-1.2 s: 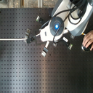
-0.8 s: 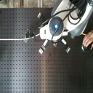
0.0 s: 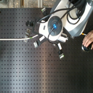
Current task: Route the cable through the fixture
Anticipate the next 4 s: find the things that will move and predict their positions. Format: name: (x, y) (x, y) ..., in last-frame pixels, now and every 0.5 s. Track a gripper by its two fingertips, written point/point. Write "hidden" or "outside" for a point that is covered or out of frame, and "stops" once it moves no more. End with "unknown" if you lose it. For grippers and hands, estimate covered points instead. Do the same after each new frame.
white cable with colored tape marks: (44, 33) (44, 33) (44, 31) (44, 31) (44, 32) (44, 32) (44, 32) (44, 31) (44, 30)
robot's right gripper: (52, 36)/(52, 37) (52, 36)/(53, 36) (54, 31)/(55, 32) (58, 30)/(58, 31) (60, 32)/(60, 33) (60, 33)/(60, 34) (58, 34)/(59, 35) (54, 34)/(55, 34) (54, 32)/(55, 32)

